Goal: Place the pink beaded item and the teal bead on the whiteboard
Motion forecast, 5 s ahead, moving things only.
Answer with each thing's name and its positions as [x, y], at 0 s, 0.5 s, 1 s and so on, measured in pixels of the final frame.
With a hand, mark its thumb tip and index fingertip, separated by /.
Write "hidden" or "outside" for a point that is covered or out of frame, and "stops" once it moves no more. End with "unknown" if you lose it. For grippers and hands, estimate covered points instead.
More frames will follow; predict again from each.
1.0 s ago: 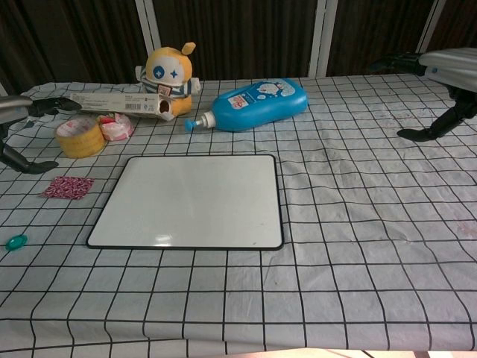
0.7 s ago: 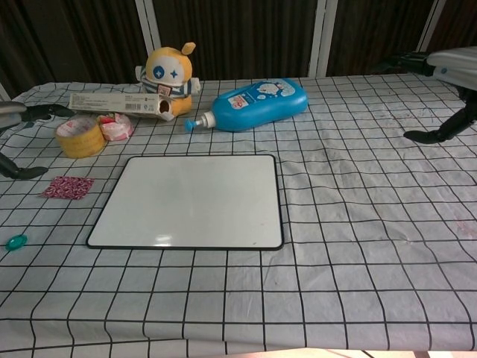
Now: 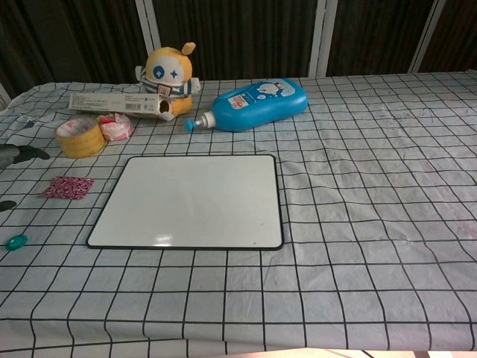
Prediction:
pink patterned packet: [68, 187] [68, 187] [69, 188] [75, 182] [88, 167] [152, 183] [175, 197] stops
left robot hand: [16, 204]/[50, 157] [37, 209]/[66, 171] [55, 204]/[78, 177] [64, 194]/[82, 172] [80, 175]/[89, 159] [141, 195]/[155, 173] [160, 208]/[186, 159] [57, 216]/[82, 186] [16, 240]/[39, 214] [2, 251]/[22, 227] [3, 254]/[19, 234]

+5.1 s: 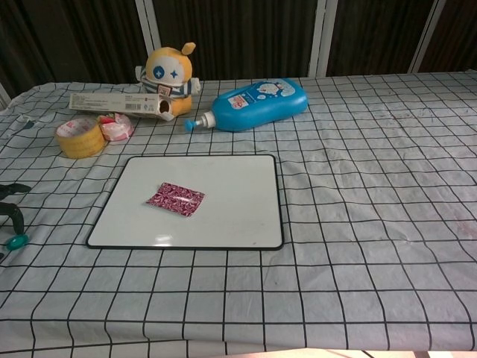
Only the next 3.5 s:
teal round bead: [16, 242] [16, 246] [18, 238] [63, 207] [133, 186] [171, 194] [177, 202] [177, 202]
left robot hand: [4, 254]/[19, 235] [8, 254]/[18, 239] [9, 246]/[17, 231] [56, 215]/[61, 200] [126, 193]/[131, 179] [164, 199]/[170, 184] [128, 194]/[144, 162] [30, 173]/[60, 104]

